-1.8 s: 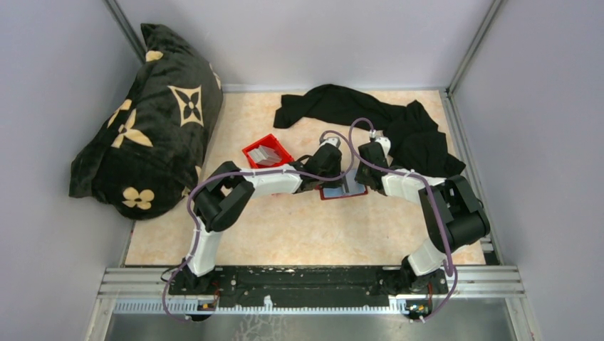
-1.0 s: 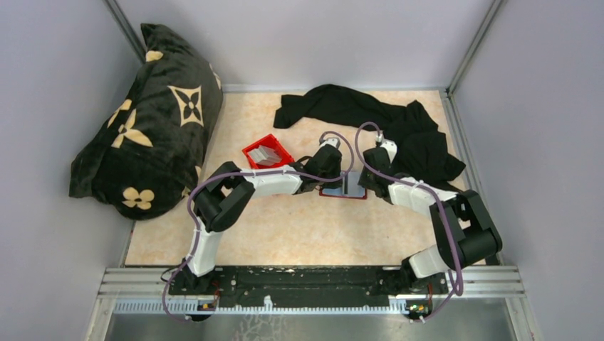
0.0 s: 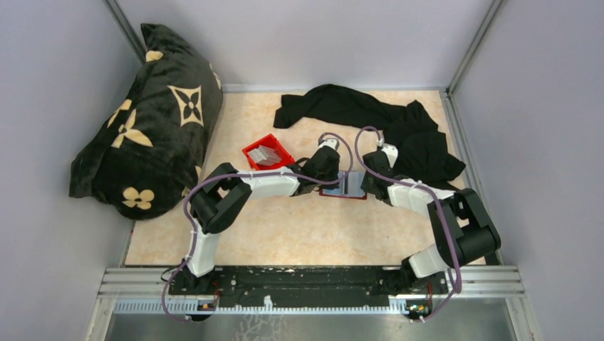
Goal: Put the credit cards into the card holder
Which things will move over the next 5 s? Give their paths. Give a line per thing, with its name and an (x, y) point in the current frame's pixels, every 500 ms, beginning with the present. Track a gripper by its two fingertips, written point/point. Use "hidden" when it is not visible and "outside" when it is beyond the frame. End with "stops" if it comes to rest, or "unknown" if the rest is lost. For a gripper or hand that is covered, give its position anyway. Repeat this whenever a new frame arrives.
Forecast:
robot's left gripper: (338, 181)/(338, 181) (345, 183)/(345, 183) (339, 182)/(339, 182) (340, 182)/(340, 182) (339, 183)/(339, 183) (343, 183)/(343, 183) (342, 182)/(344, 182) (316, 161)/(326, 161) (270, 167)/(288, 161) (244, 177)/(260, 165) (238, 182)/(251, 169)
robot's right gripper: (368, 184)/(370, 184) (367, 183)/(369, 183) (366, 182)/(368, 183) (366, 182)/(368, 183) (366, 182)/(368, 183) (366, 182)/(368, 183) (366, 182)/(368, 183) (365, 171)/(371, 172) (316, 139)/(327, 137) (270, 143)/(280, 138) (259, 148)/(269, 143)

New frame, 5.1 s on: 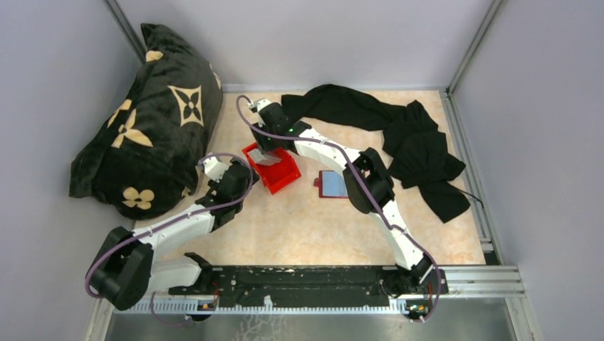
grey card with black stripe: (266, 154) (267, 155) (270, 155) (272, 156) (274, 156) (275, 156) (276, 155) (280, 153) (287, 150) (296, 148) (313, 181)
robot's left gripper: (237, 181)/(251, 168) (235, 183)/(249, 170) (240, 184)/(253, 172) (248, 182)/(262, 170) (248, 182)/(262, 170) (247, 181)/(261, 169) (247, 179)/(262, 168) (247, 179)/(262, 168) (244, 177)/(259, 165) (242, 170)/(258, 159) (284, 171)/(296, 175)
robot's right gripper: (258, 149)/(268, 144) (258, 149)/(267, 145) (259, 150)/(267, 148) (263, 152)/(269, 150) (266, 153)/(272, 151) (266, 153)/(272, 151) (266, 150)/(270, 149) (279, 143)/(281, 142) (285, 134)/(286, 133) (292, 129)/(293, 129) (314, 167)/(314, 167)

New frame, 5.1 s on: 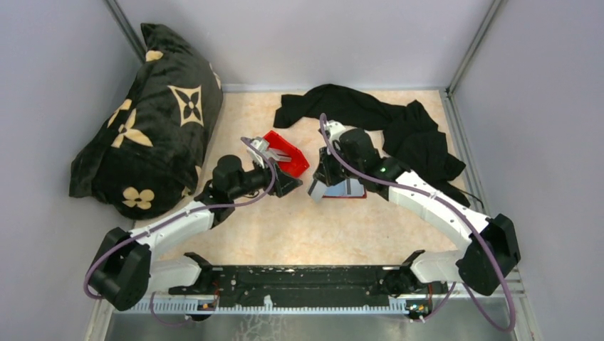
grey card with black stripe: (317, 189) (316, 201) (312, 203) (313, 202) (311, 187) (323, 181) (326, 178) (329, 178) (331, 179) (340, 181) (351, 184)
robot's left gripper: (291, 175)/(301, 181) (301, 187)/(306, 196) (304, 192)/(308, 200) (309, 201)/(309, 201) (308, 189)/(308, 189) (318, 182)/(318, 182) (321, 179)/(321, 179) (325, 179)/(325, 179) (324, 182)/(326, 180) (314, 184)/(319, 180) (318, 183)/(320, 182)
robot's right gripper: (315, 175)/(315, 175) (314, 184)/(314, 184) (307, 186)/(308, 186) (309, 185)/(309, 185) (320, 170)/(327, 169) (330, 182)/(338, 181) (330, 179)/(337, 179) (329, 175)/(335, 176) (331, 176)/(331, 176) (339, 176)/(339, 176) (350, 182)/(350, 182)

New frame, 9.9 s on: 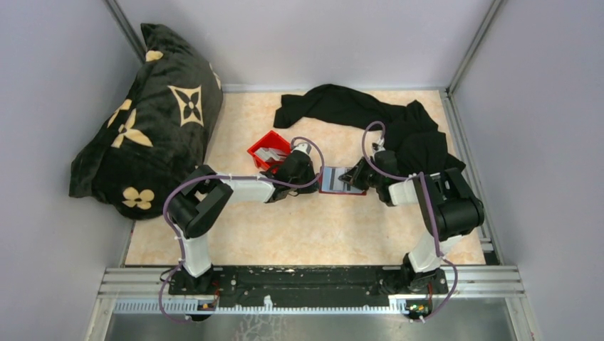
robot's right gripper: (340, 178)/(341, 178) (338, 175)/(346, 178) (335, 176)/(346, 178) (333, 175)/(345, 176) (332, 177)/(345, 176) (338, 179)/(351, 178) (345, 174)/(349, 174) stops

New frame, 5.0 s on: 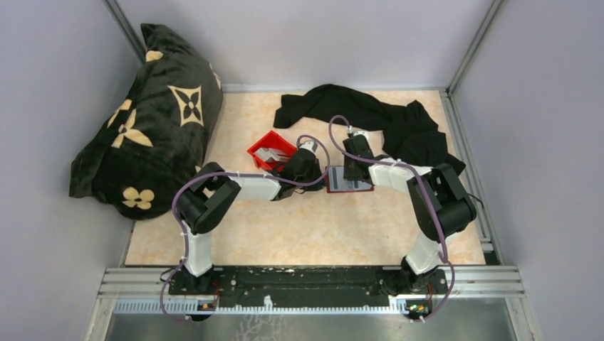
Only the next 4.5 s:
robot's left gripper: (326, 183)/(326, 183) (326, 183)/(326, 183) (323, 184)/(324, 184) (303, 177)/(310, 177) (271, 188)/(282, 185) (258, 193)/(274, 186) (254, 195)/(270, 188) stops
robot's right gripper: (348, 175)/(348, 175) (346, 175)/(346, 175) (345, 161)/(353, 161) (323, 141)/(334, 139) (277, 143)/(288, 138) (269, 148)/(279, 143) (267, 152)/(277, 148) (270, 155)/(280, 152) stops

